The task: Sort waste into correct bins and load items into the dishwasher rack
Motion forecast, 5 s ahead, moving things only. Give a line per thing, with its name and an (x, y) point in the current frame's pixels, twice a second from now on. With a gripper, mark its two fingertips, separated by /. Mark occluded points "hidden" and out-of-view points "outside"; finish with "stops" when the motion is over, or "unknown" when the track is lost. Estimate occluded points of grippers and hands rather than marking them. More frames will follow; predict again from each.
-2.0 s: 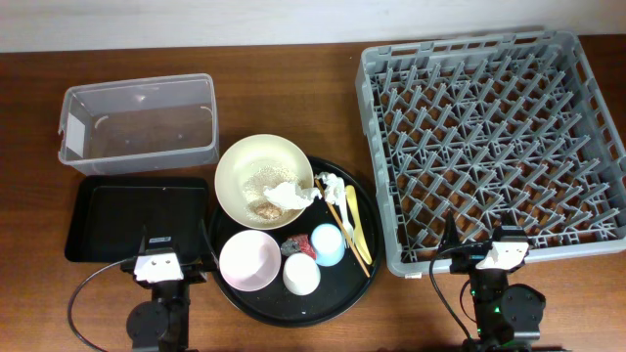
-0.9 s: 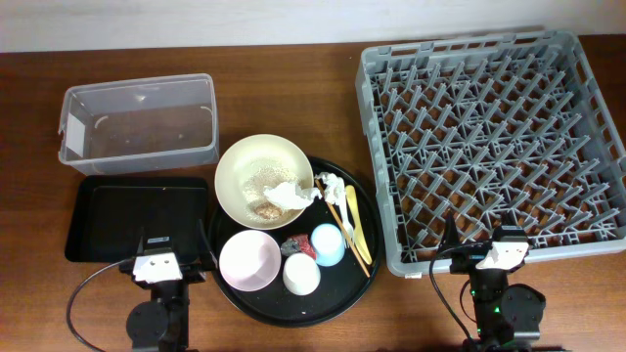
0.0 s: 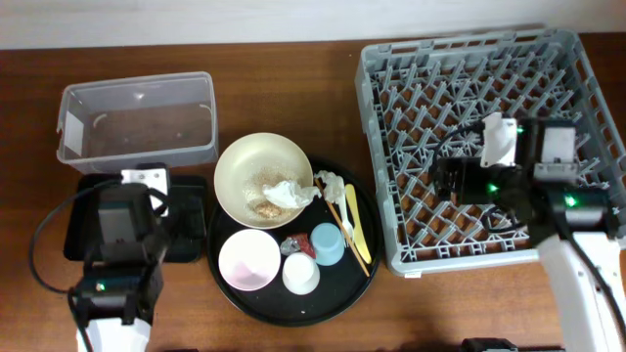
large crumpled white napkin: (291, 196) hidden hidden hidden (156, 135) (156, 135) (156, 135) (166, 149) (148, 153) stops
red foil wrapper: (297, 246) (297, 246) (297, 246) (297, 246) hidden hidden hidden (178, 143) (184, 145) stops
robot's left gripper: (139, 209)/(194, 203) (268, 183)/(308, 194) (265, 146)/(265, 146) (147, 119)/(175, 114) (293, 240)/(323, 250) (288, 240)/(309, 250) (276, 166)/(276, 166) (179, 130)/(179, 130) (166, 156)/(197, 149) (321, 160)/(358, 173) (319, 176)/(351, 199)
robot's right gripper: (431, 170)/(479, 170) (425, 183)/(471, 185) (425, 185)/(471, 186) stops

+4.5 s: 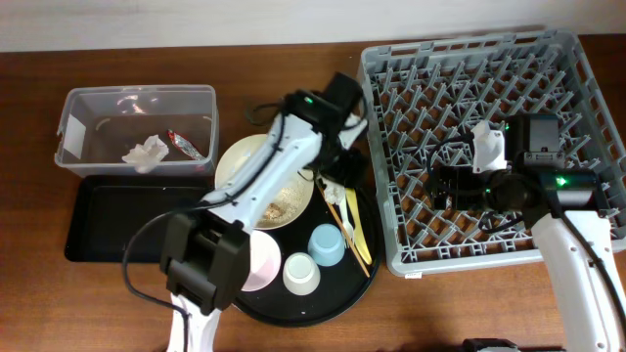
red foil wrapper: (185, 146) (185, 146) (185, 146) (186, 145) (190, 143) (194, 141) stops
small crumpled white napkin: (332, 187) (331, 189) (330, 191) hidden (164, 147) (175, 145) (183, 144) stops
light blue cup: (327, 244) (327, 244) (327, 244) (327, 244) (327, 244) (327, 244) (327, 244) (328, 245) (330, 245) (347, 224) (443, 152)
brown food scrap: (268, 210) (273, 214) (278, 217) stops
robot's left gripper: (324, 167)/(360, 181) (319, 176)/(351, 199) (330, 188)/(341, 196) (262, 130)/(262, 130) (143, 117)/(151, 115) (144, 186)/(172, 179) (147, 232)/(200, 218) (153, 231)/(204, 217) stops
robot's right gripper: (425, 188)/(471, 189) (425, 188)/(471, 190) (425, 190)/(471, 192) (426, 193)/(472, 196) (426, 194)/(472, 196) (418, 197)/(464, 196) (315, 239)/(351, 210) (312, 248)/(350, 235) (321, 246)/(346, 238) (318, 235)/(343, 227) (470, 136)/(498, 143)

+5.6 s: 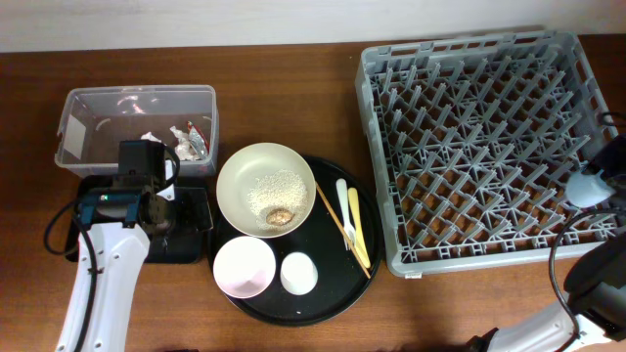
light blue cup: (588, 188) (583, 185) (574, 186) (573, 190) (575, 185) stops
white cup: (298, 274) (298, 274) (298, 274) (298, 274) (298, 274) (298, 274) (298, 274) (297, 275) (299, 274) (343, 213) (434, 115)
robot's right gripper: (590, 173)/(612, 191) (578, 176)/(600, 196) (566, 170)/(596, 198) (585, 187)/(603, 203) (582, 165)/(605, 185) (324, 216)/(353, 195) (286, 277)/(313, 250) (285, 280)/(314, 252) (282, 285)/(311, 256) (294, 282)/(314, 263) (429, 108)/(458, 108)

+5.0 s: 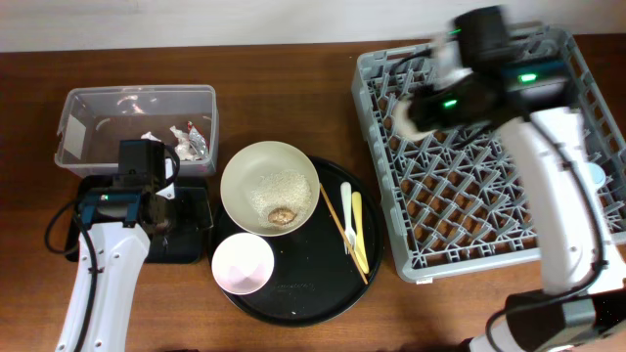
white cup: (412, 118) (567, 119) (565, 139) (557, 142) (556, 143) (556, 143) (556, 143) hidden (556, 143) (556, 143) hidden
small pink bowl: (243, 263) (243, 263) (243, 263) (243, 263) (243, 263) (243, 263) (257, 274) (501, 58) (596, 69) (555, 101) (538, 101)
robot's left gripper: (153, 229)/(204, 215) (153, 229)/(204, 216) (153, 230)/(204, 216) (157, 230)/(207, 216) (133, 232)/(183, 212) (134, 234)/(184, 214) (134, 234)/(184, 214) (135, 234)/(184, 214) (137, 235)/(187, 215) (138, 229)/(187, 209) (156, 214)/(205, 199)
robot's right gripper: (411, 115)/(439, 113) (576, 110)/(601, 123) (556, 123)/(597, 143) (429, 129)/(473, 131) (270, 269)/(303, 256) (263, 265)/(279, 260) (282, 267)/(282, 267) (522, 69)/(522, 69) (611, 79)/(611, 79) (509, 81)/(549, 78) (500, 150)/(553, 169)

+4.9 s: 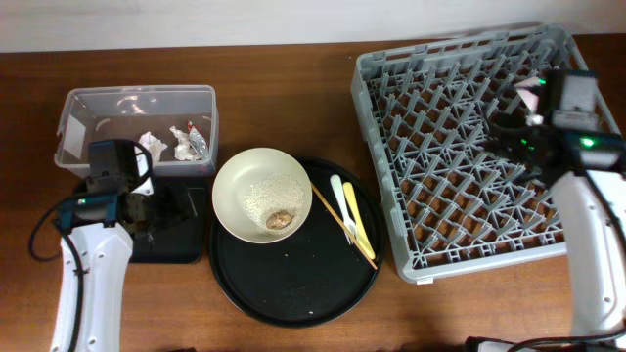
red foil wrapper: (197, 140) (197, 140) (196, 138) (196, 138) (196, 138) (196, 136) (197, 128) (197, 119) stops
small crumpled white napkin: (183, 144) (183, 144) (181, 143) (181, 143) (181, 143) (181, 141) (182, 133) (183, 126) stops
light blue cup: hidden (578, 184) (570, 206) stops
white cup: hidden (556, 143) (552, 163) stops
small pink bowl: (538, 101) (538, 101) (539, 117) stops
large cream bowl: (262, 196) (262, 196) (242, 197) (242, 197) (239, 201) (226, 200) (201, 195) (175, 190) (163, 182) (153, 175) (187, 185)
brown food scrap: (279, 220) (279, 220) (258, 222) hidden hidden hidden hidden (165, 210) (154, 216) (143, 223) (143, 223)
white rice grains: (274, 199) (274, 199) (254, 201) hidden hidden hidden hidden (158, 208) (155, 214) stops
clear plastic bin: (138, 130) (138, 130) (137, 129) (137, 129) (137, 129) (137, 128) (139, 123) (141, 118) stops
round black tray: (294, 241) (294, 241) (276, 242) (276, 242) (274, 239) (271, 235) (273, 235) stops
robot's left gripper: (140, 226)/(189, 206) (223, 198)/(271, 199) (223, 198)/(271, 199) (270, 208)/(309, 224) (279, 223)/(279, 224) (276, 222)/(276, 222) (225, 197)/(225, 197) (200, 178)/(200, 178) (161, 164)/(161, 164) (147, 153)/(147, 153) (150, 165)/(150, 165)
robot's right gripper: (499, 135)/(554, 149) (460, 225)/(463, 226) (443, 199)/(472, 204) (441, 200)/(471, 205) (441, 200)/(471, 205) (441, 202)/(471, 207) stops

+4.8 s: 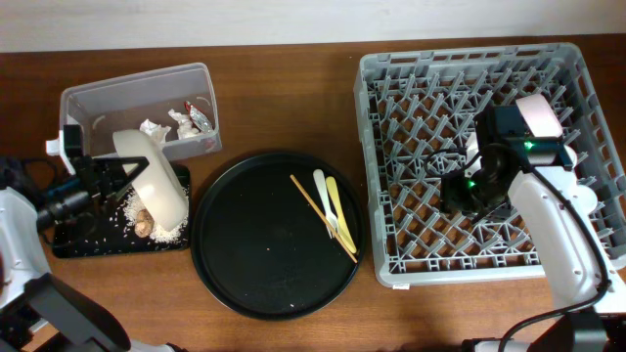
large cream bowl: (152, 180) (241, 192) (270, 222) (270, 222) (226, 192) (144, 176) (170, 160) (197, 153) (222, 177) (247, 201) (265, 185)
robot's left gripper: (149, 159)/(149, 159) (258, 194)/(258, 194) (279, 219)/(301, 229) (202, 181)/(232, 180) (300, 251)/(313, 260) (217, 186)/(217, 186) (165, 155)/(165, 155) (247, 168)/(247, 168) (280, 215)/(280, 215) (218, 188)/(247, 190) (120, 217)/(158, 194)
robot's right gripper: (441, 206)/(471, 211) (441, 206)/(471, 211) (441, 206)/(472, 212) (357, 178)/(395, 167) (463, 165)/(514, 175) (463, 167)/(514, 177) (463, 169)/(514, 178) (463, 169)/(514, 178) (463, 169)/(514, 178) (437, 161)/(484, 168) (284, 204)/(316, 187)

